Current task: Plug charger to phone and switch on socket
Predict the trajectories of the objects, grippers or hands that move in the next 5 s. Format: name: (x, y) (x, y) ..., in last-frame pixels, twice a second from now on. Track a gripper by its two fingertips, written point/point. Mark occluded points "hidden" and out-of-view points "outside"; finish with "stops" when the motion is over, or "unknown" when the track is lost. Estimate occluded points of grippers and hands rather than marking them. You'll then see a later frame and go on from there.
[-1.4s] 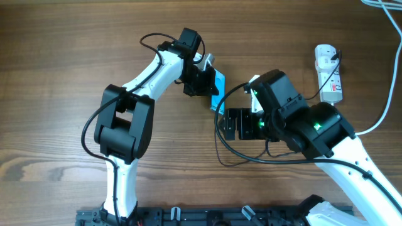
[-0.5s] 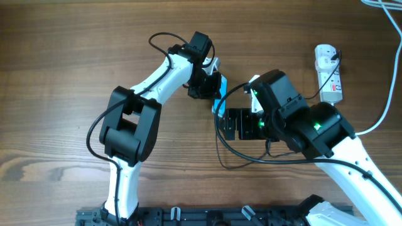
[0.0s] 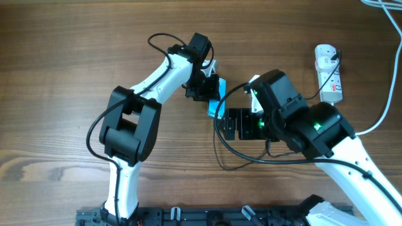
robot's left gripper: (213, 100)/(221, 100) (209, 102)/(220, 101) (195, 98)/(222, 95) (145, 60)/(181, 54) (141, 62)/(178, 55) stops
robot's right gripper: (220, 125)/(252, 125) (221, 126)/(253, 126) (235, 124)/(269, 126) (332, 64)/(366, 85) (355, 50)/(384, 73) (370, 50)/(399, 72) (362, 69)/(389, 89) (345, 73)/(369, 91) (342, 73)/(365, 92) (340, 71)/(362, 89) (339, 73)/(360, 91)

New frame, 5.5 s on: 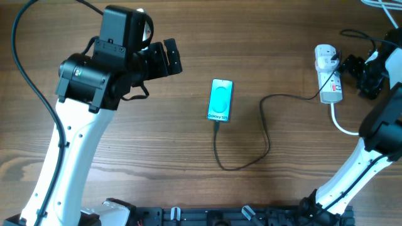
robot's right gripper: (337, 74)/(358, 93) (339, 74)/(361, 92) (337, 71)/(358, 89) (335, 73)/(356, 92) (344, 76)/(368, 98) (322, 89)/(351, 108) (306, 128)/(337, 144) (305, 126)/(336, 143) (307, 115)/(340, 128) (289, 117)/(326, 111) (282, 121)/(319, 108)

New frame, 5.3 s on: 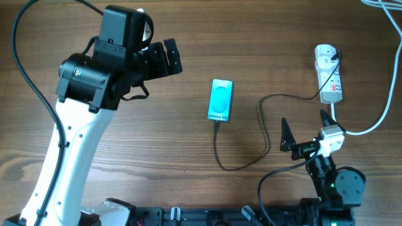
robot's left gripper: (141, 62)/(178, 55) (141, 62)/(178, 55) (141, 62)/(178, 55) (141, 62)/(178, 55) (141, 62)/(178, 55) (136, 78)/(173, 71) (102, 105)/(139, 96) (111, 107)/(146, 110) (116, 117)/(151, 126) (118, 113)/(152, 122) (119, 114)/(151, 121)

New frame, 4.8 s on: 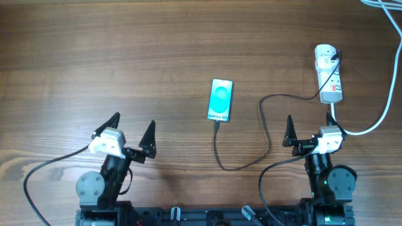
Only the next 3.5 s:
robot's left gripper: (119, 114)/(153, 122) (116, 115)/(148, 120) (110, 119)/(144, 122) (105, 120)/(139, 121) stops

